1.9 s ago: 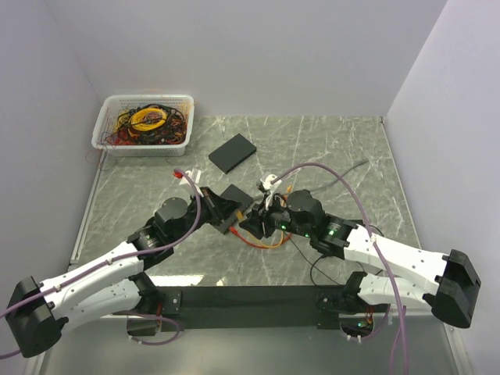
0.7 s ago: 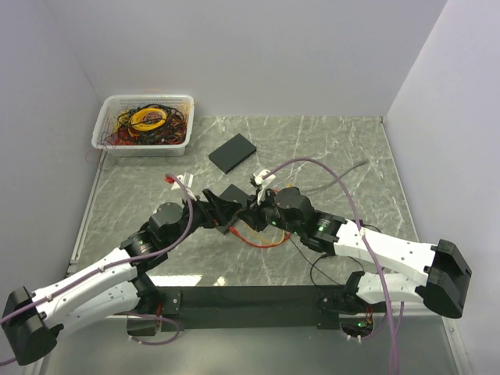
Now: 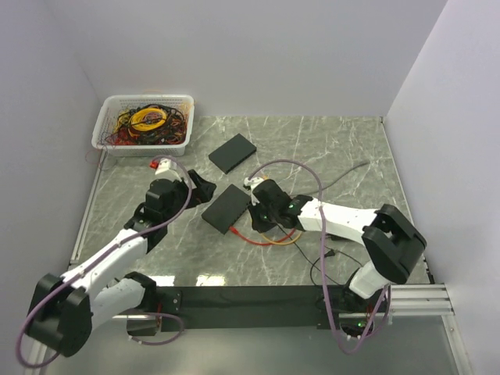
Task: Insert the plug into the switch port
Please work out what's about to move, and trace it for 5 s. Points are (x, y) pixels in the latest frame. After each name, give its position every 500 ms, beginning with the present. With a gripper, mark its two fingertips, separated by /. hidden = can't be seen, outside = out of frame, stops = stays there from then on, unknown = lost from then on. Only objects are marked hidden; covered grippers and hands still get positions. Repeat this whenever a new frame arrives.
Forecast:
robot's left gripper: (193, 191)/(214, 185) (211, 195)/(230, 193) (220, 196)/(236, 197) (220, 197)/(235, 198) (222, 199)/(236, 201) (222, 199)/(236, 201) (213, 198)/(230, 200) (210, 199)/(221, 198) (217, 199)/(223, 199) (223, 197)/(227, 198) (227, 199)/(229, 200)
robot's right gripper: (254, 227)/(256, 226) (249, 230)/(250, 229) (245, 226)/(246, 226) (245, 228)/(246, 227) (244, 228)/(245, 228) (244, 228)/(245, 227) (244, 227)/(246, 226) (244, 226)/(245, 225) (244, 227)/(246, 226) (249, 226)/(250, 225) (252, 224)/(254, 223)

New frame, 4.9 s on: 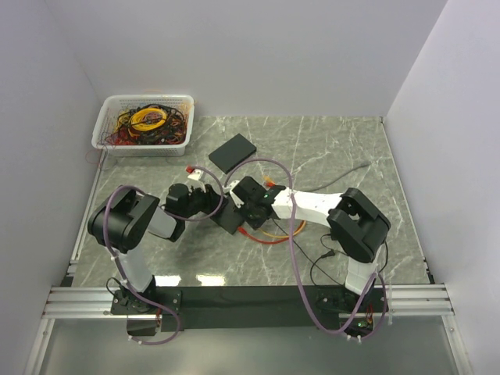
black network switch: (233, 209) (232, 209) (226, 209) (204, 203) (165, 209) hidden hidden hidden hidden hidden (141, 209)
yellow ethernet cable: (281, 213) (281, 213) (274, 208) (256, 201) (227, 203) (209, 197) (206, 200) (202, 203) stops
red ethernet cable: (275, 220) (275, 220) (269, 213) (254, 207) (219, 210) (187, 205) (183, 209) stops
robot's left gripper: (226, 199)/(229, 200) (228, 199)/(230, 200) (218, 200)/(236, 205) (183, 194)/(205, 187) (160, 206)/(183, 194) (153, 208)/(176, 194) (151, 212)/(176, 199) (161, 219)/(187, 209) (178, 175)/(204, 168) (199, 170)/(221, 170) (206, 189)/(226, 190)
robot's right gripper: (252, 224)/(253, 223) (251, 225)/(252, 224) (246, 223)/(247, 221) (224, 210)/(225, 209) (189, 221)/(189, 219) (158, 212)/(159, 211) (154, 218)/(156, 216) (173, 228)/(181, 217) (212, 199)/(226, 190) (241, 194)/(255, 187) (249, 180)/(259, 174)

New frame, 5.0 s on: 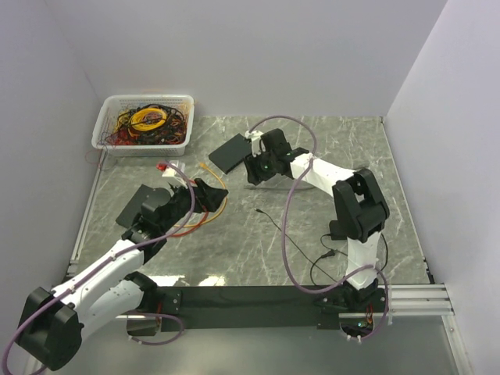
grey ethernet cable: (308, 182) (308, 182) (307, 195) (306, 209) (299, 217) (289, 225) (282, 232) (278, 235) (276, 238) (274, 239) (274, 233)
robot's left gripper: (207, 189)/(226, 190) (206, 193)/(226, 194) (205, 195)/(225, 197) (205, 196)/(224, 198) (198, 182)/(216, 186) (202, 186)/(212, 203) (215, 195)/(219, 214) (219, 200)/(219, 218) (221, 206)/(221, 221) (224, 216)/(224, 217) (222, 202)/(222, 203)
robot's right gripper: (249, 181)/(259, 175) (252, 190)/(258, 187) (250, 192)/(255, 188) (249, 192)/(251, 191) (243, 190)/(244, 189) (236, 209)/(236, 208) (238, 216)/(237, 215) (230, 221)/(229, 220) (227, 223)/(226, 222) (224, 224)/(223, 223) (221, 218)/(219, 210)

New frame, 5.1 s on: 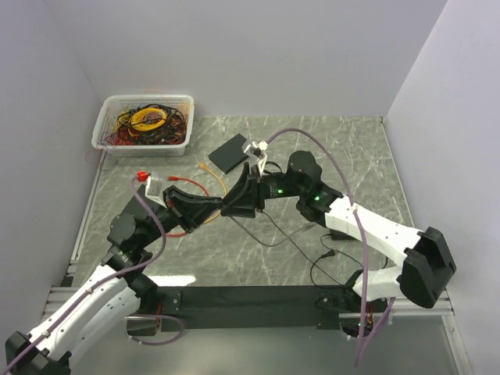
black network switch: (232, 153) (232, 153) (232, 153) (232, 153) (232, 153) (232, 153) (232, 153) (232, 153) (232, 153) (232, 155) (237, 174)
grey ethernet cable: (273, 231) (271, 223) (270, 224) (268, 224) (267, 225) (267, 226) (287, 222) (288, 202) (280, 192) (279, 198) (281, 219)
robot's left gripper: (221, 199)/(222, 200) (218, 183)/(219, 182) (215, 186)/(216, 185) (213, 186)/(214, 186) (212, 188)/(213, 188) (210, 190)/(215, 186) (197, 183)/(214, 172) (218, 137)/(232, 132) (214, 127)/(226, 121) (221, 141)/(234, 135) (223, 152)/(234, 145)
robot's right gripper: (220, 212)/(220, 203) (225, 206)/(233, 198) (221, 191)/(226, 187) (212, 195)/(217, 192) (213, 197)/(217, 194) (214, 196)/(216, 194) (259, 182)/(261, 181) (265, 155)/(267, 155) (255, 134)/(257, 135) (257, 139)/(258, 140) (252, 148)/(253, 149)

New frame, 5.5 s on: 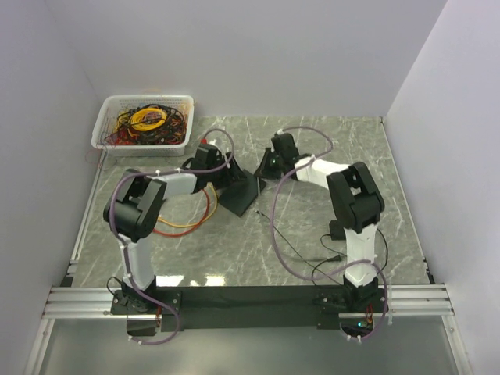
black network switch: (242, 193) (237, 211) (234, 216) (234, 216) (234, 216) (233, 216) (235, 216) (237, 215) stops
grey ethernet cable: (282, 237) (293, 254) (309, 269) (308, 272) (299, 266) (298, 265) (299, 266) stops
robot's left gripper: (232, 183)/(246, 177) (230, 184)/(246, 179) (231, 195)/(245, 193) (234, 190)/(247, 191) (224, 202)/(238, 202) (222, 202)/(235, 203) (224, 203)/(235, 203) (227, 203)/(238, 204) (235, 205)/(244, 209) (230, 209)/(235, 209) (233, 208)/(239, 209)
robot's right gripper: (255, 176)/(256, 177) (263, 196)/(265, 196) (268, 239)/(270, 238) (247, 247)/(248, 246) (243, 238)/(245, 237) (243, 237)/(244, 237) (243, 238)/(245, 237) (247, 235)/(248, 234) stops

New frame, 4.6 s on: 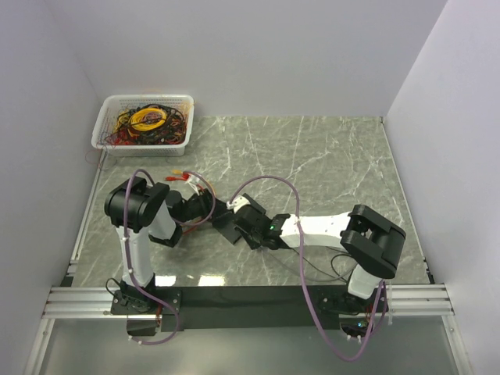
black network switch: (238, 219) (240, 217) (238, 211) (233, 208) (231, 207) (232, 207) (232, 207) (232, 207) (232, 209) stops
grey ethernet cable: (302, 266) (302, 265) (301, 260) (299, 254) (299, 250) (299, 250) (299, 250) (299, 251) (294, 255) (263, 270) (193, 290)
robot's left gripper: (230, 209)/(235, 209) (233, 206)/(239, 208) (232, 201)/(238, 203) (222, 198)/(229, 198) (223, 189)/(232, 189) (219, 184)/(231, 183) (211, 228)/(223, 224) (206, 228)/(223, 220) (203, 213)/(219, 204) (212, 191)/(227, 184) (249, 170)/(264, 167)
robot's right gripper: (250, 238)/(251, 236) (248, 236)/(250, 235) (245, 229)/(247, 228) (239, 220)/(249, 215) (249, 200)/(266, 194) (266, 214)/(276, 211) (254, 186)/(263, 186) (246, 190)/(254, 190) (247, 198)/(253, 199) (242, 223)/(248, 223) (231, 236)/(236, 235)

